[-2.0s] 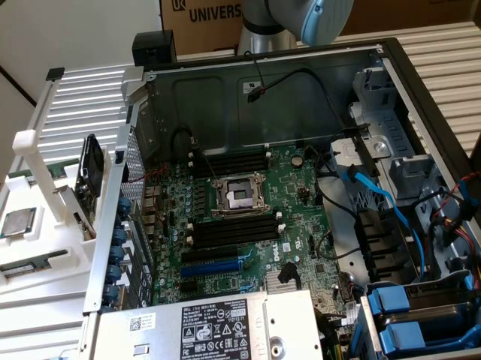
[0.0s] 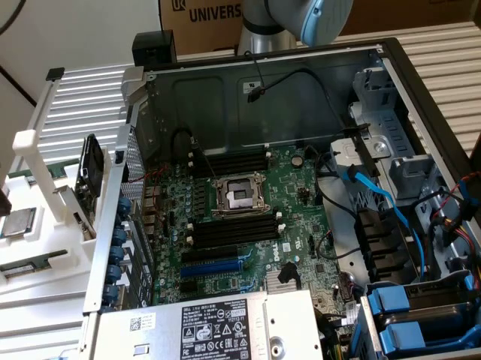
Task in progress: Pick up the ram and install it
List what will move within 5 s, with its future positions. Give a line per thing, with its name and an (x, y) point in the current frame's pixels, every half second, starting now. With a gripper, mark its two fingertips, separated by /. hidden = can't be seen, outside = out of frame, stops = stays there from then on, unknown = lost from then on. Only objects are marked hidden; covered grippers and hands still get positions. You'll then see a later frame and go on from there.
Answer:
black robot gripper: (4, 214)/(0, 241) (7, 222)/(0, 249) (10, 228)/(2, 254) (12, 233)/(6, 254) (15, 238)/(9, 254) (17, 243)/(13, 254) (18, 245)/(15, 254) (18, 247)/(16, 255) stops

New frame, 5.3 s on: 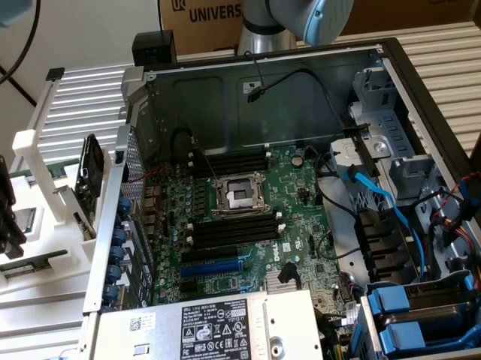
black robot gripper: (19, 250)/(16, 257) (20, 252)/(17, 259) (21, 254)/(18, 262) (22, 256)/(19, 264) (23, 258)/(20, 265) (23, 260)/(21, 267) (24, 262)/(22, 268) stops

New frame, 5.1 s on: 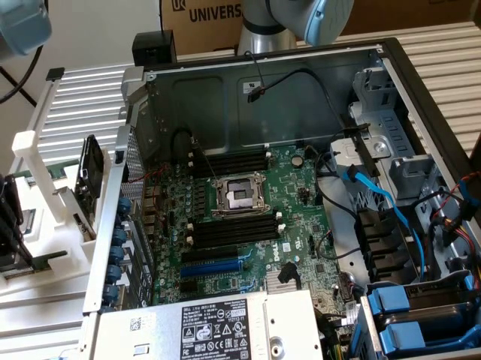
green RAM stick: (31, 263) (30, 261) (27, 256) (23, 251) (16, 241) (6, 222) (0, 201) (0, 181) (0, 169) (0, 163) (0, 156)
black robot gripper: (26, 263)/(24, 267) (25, 261)/(23, 265) (23, 256)/(21, 260) (18, 250)/(16, 254) (10, 240)/(9, 244) outside outside outside outside outside outside

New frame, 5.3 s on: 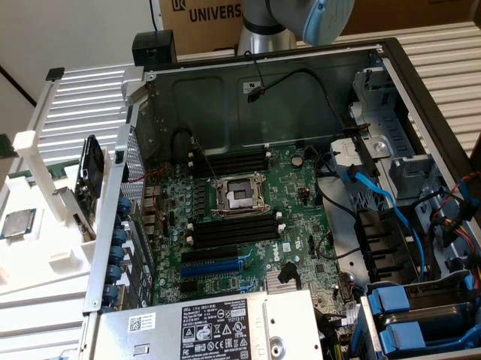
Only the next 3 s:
green RAM stick: (0, 152) (0, 149) (0, 144) (0, 137) (8, 132) (16, 127) (22, 124)

